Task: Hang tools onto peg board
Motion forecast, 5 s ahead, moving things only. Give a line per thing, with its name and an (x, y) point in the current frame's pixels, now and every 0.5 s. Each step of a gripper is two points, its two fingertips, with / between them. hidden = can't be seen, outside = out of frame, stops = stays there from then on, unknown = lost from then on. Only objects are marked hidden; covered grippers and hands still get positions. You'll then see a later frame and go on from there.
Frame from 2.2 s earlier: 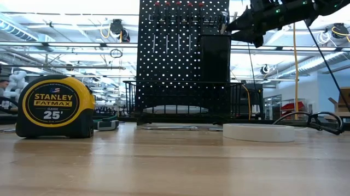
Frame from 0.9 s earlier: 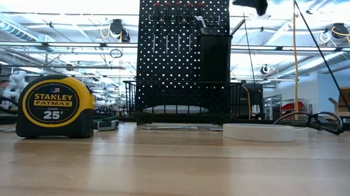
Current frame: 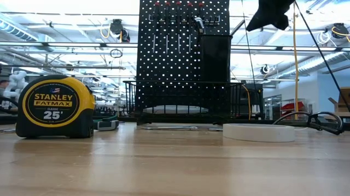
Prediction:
yellow and black tape measure: (55, 107) (55, 107) (55, 107) (55, 107) (55, 107) (55, 107) (55, 107) (55, 107) (55, 107) (72, 107) (115, 108)
thin metal tool: (224, 45) (217, 48) hidden hidden hidden hidden hidden hidden hidden hidden hidden
robot's left gripper: outside outside outside outside (110, 26)/(107, 18) (74, 82)/(72, 76) (77, 100)/(77, 99) (52, 120)/(52, 120) (24, 118)/(23, 118) (32, 121)/(32, 121) (88, 126)/(88, 126)
robot's right gripper: (246, 31)/(246, 31) (230, 26)/(230, 26) (225, 20)/(225, 20) outside (251, 19)/(251, 19) (239, 45)/(239, 45) (217, 45)/(217, 45) (211, 45)/(211, 45) (206, 34)/(206, 34) (208, 21)/(208, 21) (234, 24)/(234, 24)

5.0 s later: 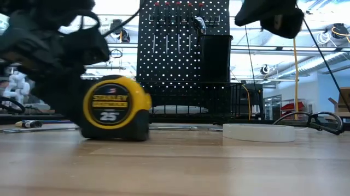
yellow and black tape measure: (115, 108) (132, 108) stops
robot's left gripper: (88, 126)/(88, 126) (86, 104)/(86, 104) (80, 114)/(80, 114) (70, 127)/(70, 127) (64, 122)/(64, 122) (78, 118)/(78, 118) (79, 131)/(79, 131) (100, 92)/(100, 92) (106, 94)/(106, 94) (108, 101)/(113, 98) (105, 108)/(120, 101)
robot's right gripper: (234, 24)/(234, 24) (224, 17)/(224, 17) (130, 19)/(130, 19) (119, 20)/(119, 20) (124, 30)/(124, 30) (125, 34)/(125, 34) (127, 37)/(127, 37) (131, 42)/(131, 42) (144, 54)/(144, 54) (150, 56)/(150, 56) (159, 56)/(159, 56)

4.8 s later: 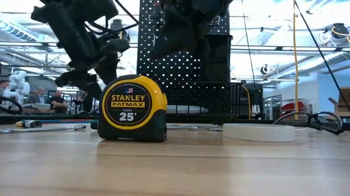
green and gray utility knife: (104, 125) (103, 125) (102, 125) (101, 125) (100, 125) (101, 112) (105, 48) hidden hidden hidden hidden
robot's left gripper: (106, 103)/(119, 96) (103, 119)/(119, 113) (102, 132)/(119, 127) (93, 132)/(102, 134) (94, 133)/(101, 134) (87, 131)/(92, 132) (82, 83)/(84, 75) outside outside outside outside
robot's right gripper: (152, 57)/(152, 57) (171, 55)/(171, 55) (178, 55)/(178, 55) (180, 52)/(180, 52) (179, 50)/(179, 50) (178, 47)/(178, 47) (177, 41)/(177, 41) outside outside outside outside

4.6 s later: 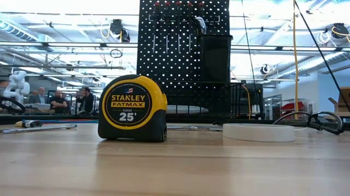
green and gray utility knife: hidden hidden hidden hidden hidden (143, 32) (151, 53) (160, 63) (164, 69) (163, 99) (162, 106)
robot's right gripper: outside outside outside outside outside (133, 22)/(139, 24) (144, 55)/(149, 52) (156, 69)/(159, 64) (162, 75)/(164, 71) (163, 79)/(167, 69) (159, 71)/(164, 61)

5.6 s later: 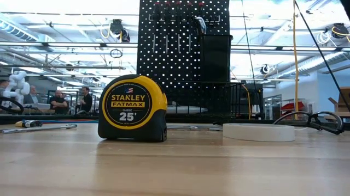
white masking tape roll: (259, 132) (259, 132) (259, 132) (259, 132) (258, 132) (257, 132) (259, 114) (223, 57) (194, 23) (191, 30) (191, 31)
robot's left gripper: outside outside outside (145, 30)/(149, 15) (138, 41)/(141, 26) (138, 41)/(140, 25) (137, 35)/(139, 17) (142, 22)/outside (147, 31)/(155, 10) (162, 31)/(170, 9) (177, 36)/(185, 15)
robot's right gripper: outside outside (262, 35)/(273, 50) (265, 90)/(287, 94) (269, 130)/(290, 126) (278, 142)/(285, 140) (271, 119)/(273, 119) (220, 59)/(223, 61) (200, 38)/(202, 39) (197, 42)/(198, 43) (196, 42)/(197, 43)

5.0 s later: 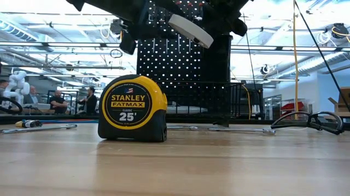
white masking tape roll: (191, 31) (195, 37) (197, 41) (194, 39) (184, 29) (180, 0) (206, 27) (217, 56) (215, 78) (216, 84) (220, 94)
robot's left gripper: (177, 36)/(185, 15) (178, 36)/(183, 24) (184, 41)/(188, 32) (184, 40)/(187, 34) (168, 25)/(170, 19) outside (197, 20)/(198, 19) (211, 46)/(212, 47) (211, 69)/(212, 70) (209, 69)/(212, 73) (201, 53)/(204, 56)
robot's right gripper: (196, 42)/(197, 43) (199, 45)/(200, 46) (199, 48)/(200, 49) (198, 47)/(201, 49) (228, 0)/(228, 20) outside/(262, 2) (283, 23)/(283, 37) (279, 30)/(279, 45) (272, 26)/(272, 41) stops

